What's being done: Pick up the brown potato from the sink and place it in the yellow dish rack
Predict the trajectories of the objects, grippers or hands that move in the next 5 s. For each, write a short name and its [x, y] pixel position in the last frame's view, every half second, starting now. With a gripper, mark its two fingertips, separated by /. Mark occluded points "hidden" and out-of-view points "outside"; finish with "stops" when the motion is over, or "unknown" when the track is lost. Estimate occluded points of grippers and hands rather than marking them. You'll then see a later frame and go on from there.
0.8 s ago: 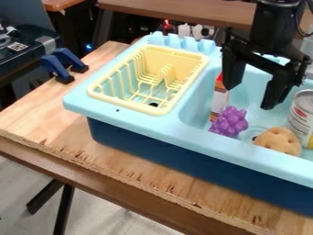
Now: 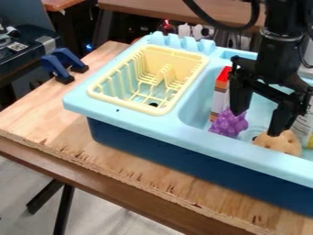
brown potato: [277, 144] [277, 144] [277, 144] [274, 144] [269, 144] [268, 142] [266, 121] [256, 79] [203, 62] [156, 59] [161, 71]
black robot gripper: [237, 114]/[273, 134] [252, 120]/[287, 140] [263, 129]/[297, 148] [261, 138]/[297, 154] [256, 141]/[294, 154] [259, 137]/[293, 152] [260, 116]/[291, 133] [253, 72]/[285, 91] [199, 56]/[231, 71] [149, 52]/[180, 64] [152, 66]/[182, 76]

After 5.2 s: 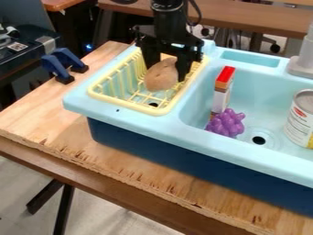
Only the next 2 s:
brown potato: [161, 75] [154, 87] [155, 91] [155, 96] [156, 100]
black robot gripper: [153, 70]/[181, 80] [144, 79]/[172, 89] [139, 75]/[169, 83] [134, 71]/[165, 77] [129, 66]/[162, 72]

